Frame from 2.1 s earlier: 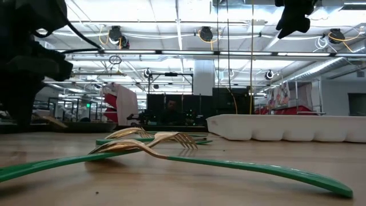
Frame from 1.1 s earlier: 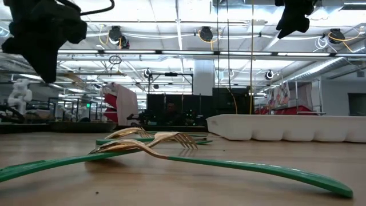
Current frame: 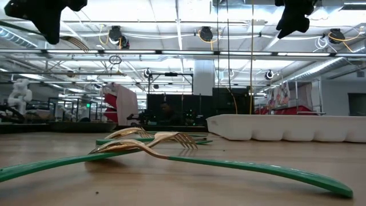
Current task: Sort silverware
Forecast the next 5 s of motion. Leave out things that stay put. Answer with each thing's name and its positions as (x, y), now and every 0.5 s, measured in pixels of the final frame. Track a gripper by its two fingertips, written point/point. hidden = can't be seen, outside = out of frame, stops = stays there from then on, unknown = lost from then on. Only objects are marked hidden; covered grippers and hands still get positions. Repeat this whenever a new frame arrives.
gold fork with green handle: (38, 34) (47, 37) (100, 53) (140, 59) (160, 56) hidden hidden hidden hidden hidden hidden
robot's left gripper: (55, 44)/(56, 43) (73, 49)/(74, 49) (120, 61)/(120, 60) (151, 67)/(151, 67) (178, 52)/(179, 51) (200, 17)/(201, 17) outside outside outside outside outside
robot's right gripper: (277, 31)/(278, 38) (277, 31)/(278, 38) (277, 31)/(278, 38) (277, 31)/(278, 38) (277, 31)/(278, 38) (278, 31)/(279, 38) (279, 32)/(280, 39) (280, 32)/(281, 39) (274, 19)/(273, 29) (269, 11)/(267, 23) outside/(240, 5)

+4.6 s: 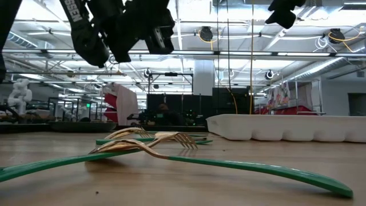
robot's left gripper: outside outside outside outside outside outside outside outside (190, 1)/outside (194, 8)/outside (194, 9)/outside
robot's right gripper: (268, 11)/(266, 23) outside outside/(220, 10) outside/(198, 7) outside outside/(188, 6) outside/(189, 4) (190, 6)/(190, 6) (190, 6)/(190, 6) (190, 7)/(190, 7) outside

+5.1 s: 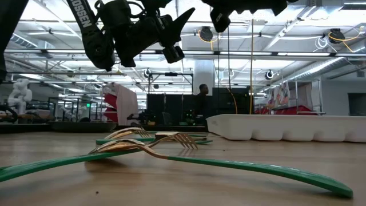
gold fork with green handle: hidden hidden hidden hidden hidden (291, 31) (287, 63) (283, 84) (278, 96) (272, 109) (268, 115)
robot's left gripper: (194, 9)/outside (195, 9)/outside (195, 9)/outside (196, 10)/outside (197, 11)/outside (197, 11)/outside (197, 11)/outside (198, 11)/outside (198, 11)/outside (199, 14)/outside (199, 16)/outside
robot's right gripper: outside outside outside outside (280, 13)/(280, 13) (284, 21)/(284, 21) (278, 52)/(278, 52) (273, 72)/(273, 72) (269, 87)/(269, 87) (268, 102)/(268, 102) (259, 109)/(259, 109)

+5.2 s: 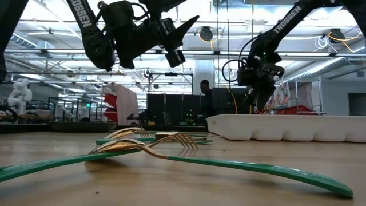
robot's right gripper: (259, 110)/(259, 110) (258, 113)/(258, 113) (256, 116)/(256, 116) (255, 117)/(255, 117) (260, 126)/(260, 126) (258, 127)/(258, 127) (257, 128)/(257, 128) (259, 132)/(259, 132) (259, 132)/(258, 133) (261, 132)/(259, 133) (263, 124)/(260, 125)

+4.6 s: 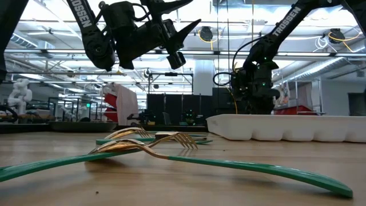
robot's left gripper: (201, 20)/(193, 0) (201, 20)/(193, 0) (205, 50)/(202, 31) (192, 91)/(197, 77) (162, 83)/(172, 79) (172, 113)/(183, 107) (171, 127)/(184, 123) (173, 127)/(186, 122) (173, 136)/(185, 131) (172, 139)/(183, 134) (174, 142)/(184, 139)
robot's right gripper: (261, 132)/(259, 133) (263, 122)/(260, 123) (253, 90)/(251, 89) (270, 49)/(270, 50) (277, 49)/(278, 50) (277, 49)/(278, 50) (279, 49)/(279, 51) (280, 50)/(280, 51) (281, 50)/(280, 51) (281, 50)/(280, 51) (285, 52)/(284, 53)

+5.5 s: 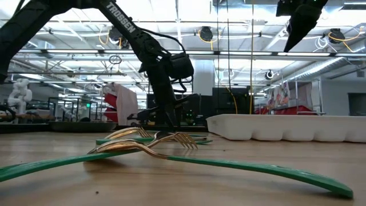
robot's left gripper: (175, 142)/(178, 141) (182, 140)/(182, 140) (172, 122)/(172, 122) (185, 116)/(190, 114) (181, 117)/(186, 116) (181, 126)/(186, 124) (179, 128)/(185, 128) (181, 140)/(187, 140) (175, 133)/(181, 134) (170, 126)/(176, 126) (164, 123)/(170, 123)
robot's right gripper: (286, 51)/(285, 52) (285, 49)/(284, 51) (283, 48)/(282, 50) (281, 46)/(280, 49) (282, 46)/(280, 50) (282, 56)/(280, 60) stops

